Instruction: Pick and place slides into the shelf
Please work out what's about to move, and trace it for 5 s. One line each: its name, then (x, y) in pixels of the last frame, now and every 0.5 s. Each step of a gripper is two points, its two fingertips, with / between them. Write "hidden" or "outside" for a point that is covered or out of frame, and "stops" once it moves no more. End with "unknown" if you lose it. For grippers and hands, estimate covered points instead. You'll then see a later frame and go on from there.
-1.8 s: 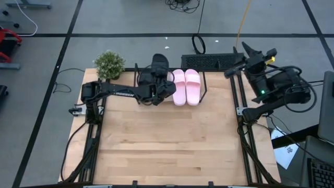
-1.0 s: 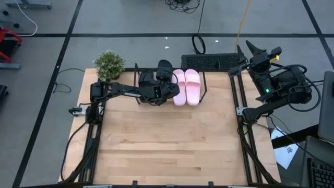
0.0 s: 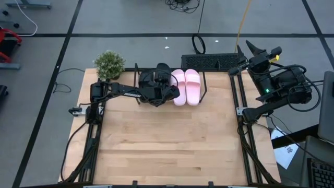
black slide sandal: (161, 80) (161, 82) (160, 84) (159, 85) (159, 85) (160, 86) (159, 86) (160, 87) stops
robot's right gripper: (238, 45)/(246, 41) (240, 44)/(248, 40) (243, 43)/(251, 39) (245, 42)/(253, 38) stops

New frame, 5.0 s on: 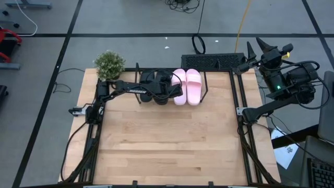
robot's left gripper: (165, 79)/(165, 77) (164, 79)/(165, 76) (164, 78)/(165, 76) (164, 78)/(165, 75) (164, 78)/(165, 76) (165, 79)/(166, 77) (166, 80)/(167, 77) (167, 82)/(168, 79) (166, 80)/(168, 78) (161, 75)/(164, 74) (139, 90)/(141, 92)

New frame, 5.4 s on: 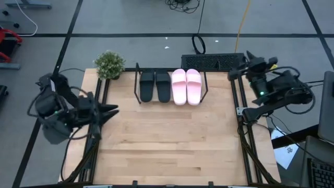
robot's left gripper: (120, 106)/(121, 110) (108, 100)/(108, 103) (121, 101)/(122, 102) (133, 99)/(135, 100) (139, 88)/(140, 90) (138, 92)/(139, 93) (140, 93)/(141, 95) (138, 96)/(139, 98) stops
robot's right gripper: (238, 53)/(246, 51) (266, 45)/(272, 44) (255, 53)/(262, 50) (238, 67)/(244, 64) (246, 67)/(250, 64) (231, 85)/(234, 81) (229, 87)/(233, 83) (227, 90)/(230, 87) (224, 98)/(226, 94) (225, 95)/(228, 90) (217, 107)/(218, 102)

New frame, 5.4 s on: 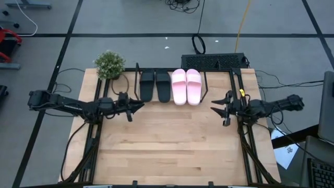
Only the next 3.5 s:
robot's left gripper: (144, 102)/(144, 104) (141, 97)/(142, 99) (137, 102)/(138, 104) (130, 104)/(130, 106) (130, 107)/(130, 109) (130, 110)/(130, 112) stops
robot's right gripper: (211, 108)/(212, 103) (211, 101)/(211, 96) (212, 97)/(213, 92) (210, 99)/(211, 94) (207, 101)/(208, 97) (207, 106)/(207, 101) stops

